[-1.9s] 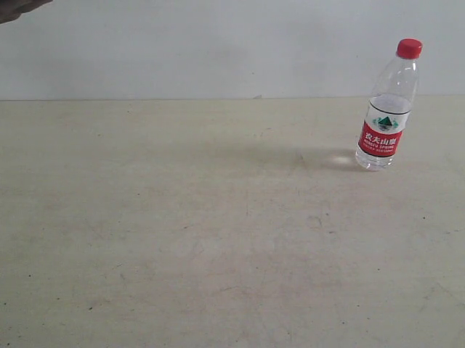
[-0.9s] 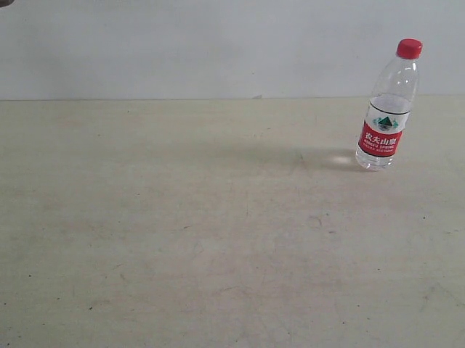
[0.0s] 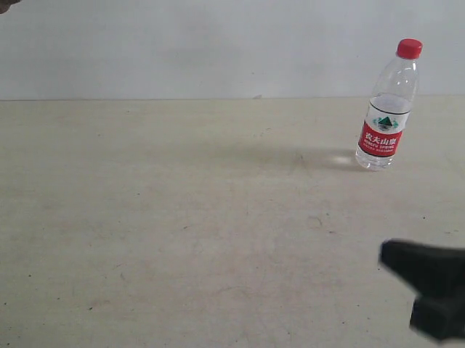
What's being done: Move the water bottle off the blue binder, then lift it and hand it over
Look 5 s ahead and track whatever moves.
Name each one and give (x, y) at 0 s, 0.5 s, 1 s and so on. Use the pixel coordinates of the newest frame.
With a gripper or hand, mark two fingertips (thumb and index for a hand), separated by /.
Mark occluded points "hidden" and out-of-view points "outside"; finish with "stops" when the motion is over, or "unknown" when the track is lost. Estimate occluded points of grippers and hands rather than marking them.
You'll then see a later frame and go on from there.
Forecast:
robot's right gripper: (381, 251)/(381, 251) outside outside outside outside outside outside outside outside stops

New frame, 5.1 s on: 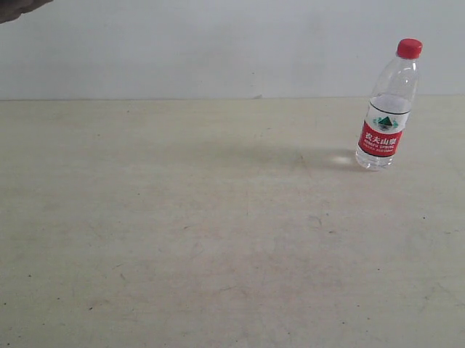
blue binder: hidden hidden hidden (108, 70) (118, 135) (129, 140) (139, 145) (127, 130) (107, 92) (104, 101) (110, 102)
human hand: outside outside outside (76, 36)/(78, 90) (109, 99)/(91, 149) (119, 101)/(99, 153) (129, 103)/(108, 157) (113, 90)/(99, 144) (87, 59)/(87, 111) (80, 67)/(78, 122) (85, 67)/(81, 123)

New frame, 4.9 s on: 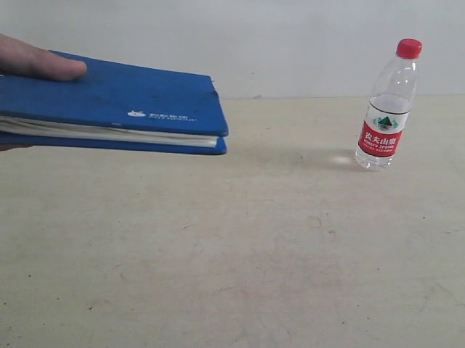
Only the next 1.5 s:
blue binder: (109, 104) (112, 96) (122, 74) (118, 116)
human hand: (84, 69)/(80, 125) (90, 62)/(86, 117) (100, 37)/(98, 93) (92, 75)/(84, 134)

